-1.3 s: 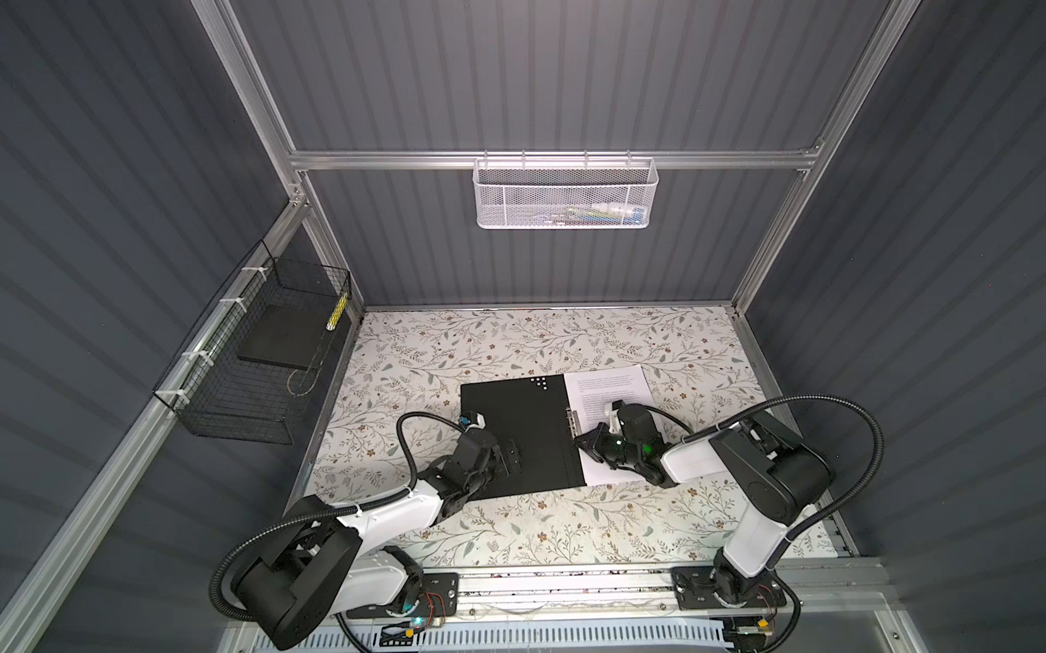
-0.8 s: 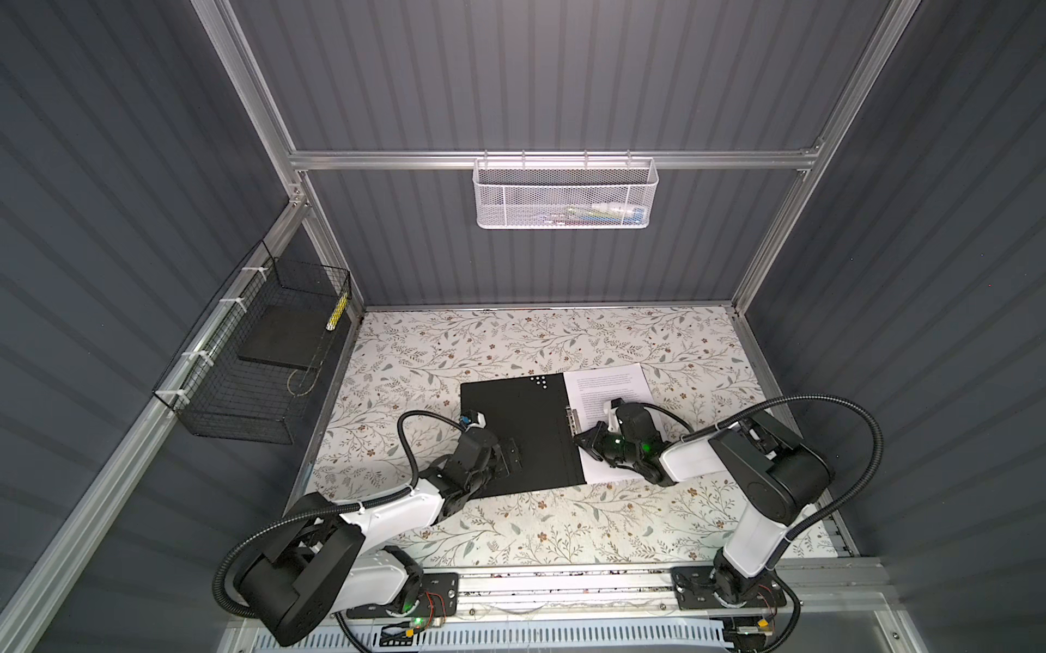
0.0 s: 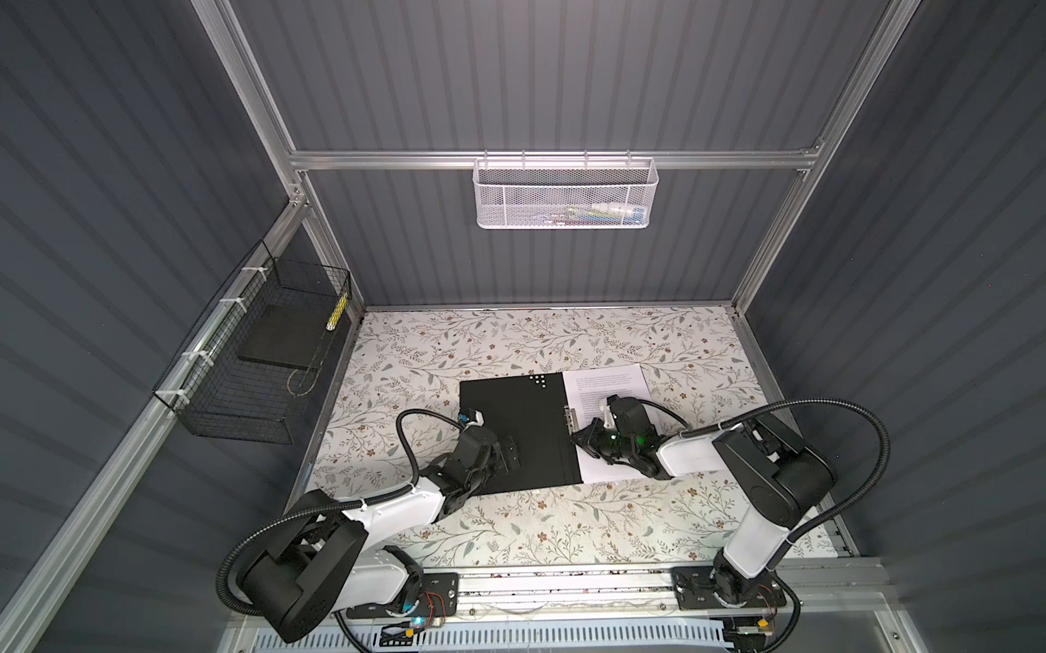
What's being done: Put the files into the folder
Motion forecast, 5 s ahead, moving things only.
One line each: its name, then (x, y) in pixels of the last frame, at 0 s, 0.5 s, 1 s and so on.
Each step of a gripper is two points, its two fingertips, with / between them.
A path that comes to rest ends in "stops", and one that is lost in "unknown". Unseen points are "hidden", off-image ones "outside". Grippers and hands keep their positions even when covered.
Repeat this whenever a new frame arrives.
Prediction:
beige folder with black interior: (562, 426) (562, 426) (563, 426) (565, 426) (565, 426) (565, 425) (565, 419) (572, 412) (587, 416) stops
robot's left gripper: (484, 458)/(519, 446) (484, 457)/(519, 446) (486, 456)/(521, 446) (492, 434)/(527, 427) (445, 441)/(474, 420) (460, 445)/(488, 426) (465, 431)/(489, 412) (541, 401)/(564, 395) (623, 427)/(651, 426) (443, 396)/(485, 389) (379, 432)/(419, 416)
robot's right gripper: (571, 439)/(572, 440) (567, 444)/(570, 446) (567, 444)/(575, 451) (601, 405)/(626, 423) (659, 402)/(680, 429) (650, 405)/(667, 432) (645, 398)/(663, 423) (622, 402)/(639, 428) (695, 374)/(707, 404) (709, 389)/(736, 413) (687, 394)/(723, 403)

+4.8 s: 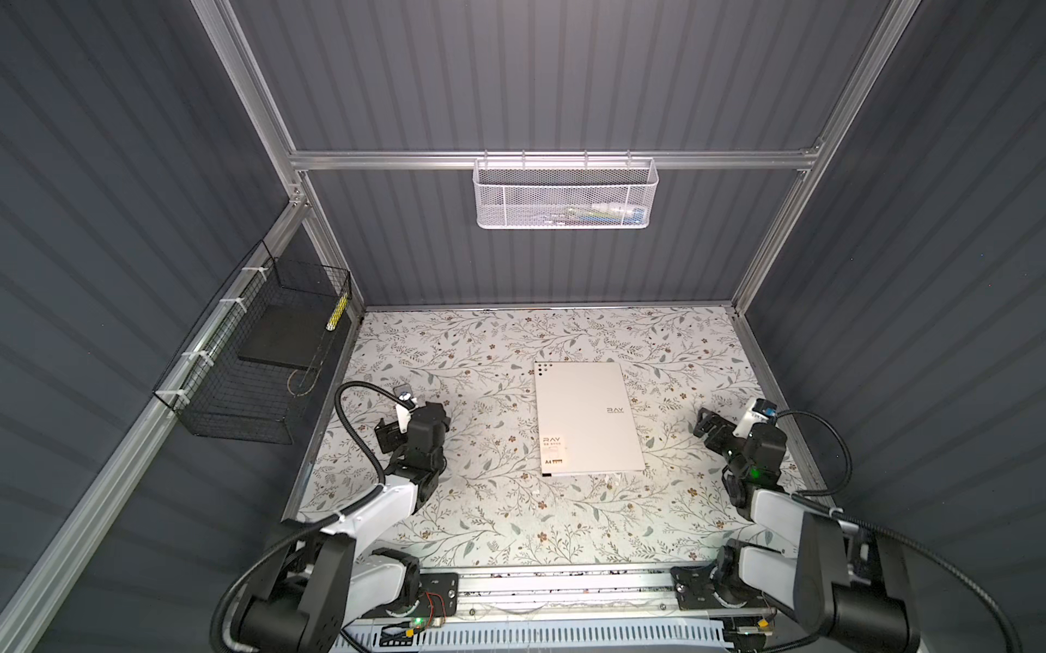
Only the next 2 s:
robot's left gripper: (384, 420)/(425, 405) (392, 420)/(431, 411) (396, 399)/(434, 392) stops
robot's right gripper: (702, 410)/(735, 428) (682, 387)/(719, 392) stops

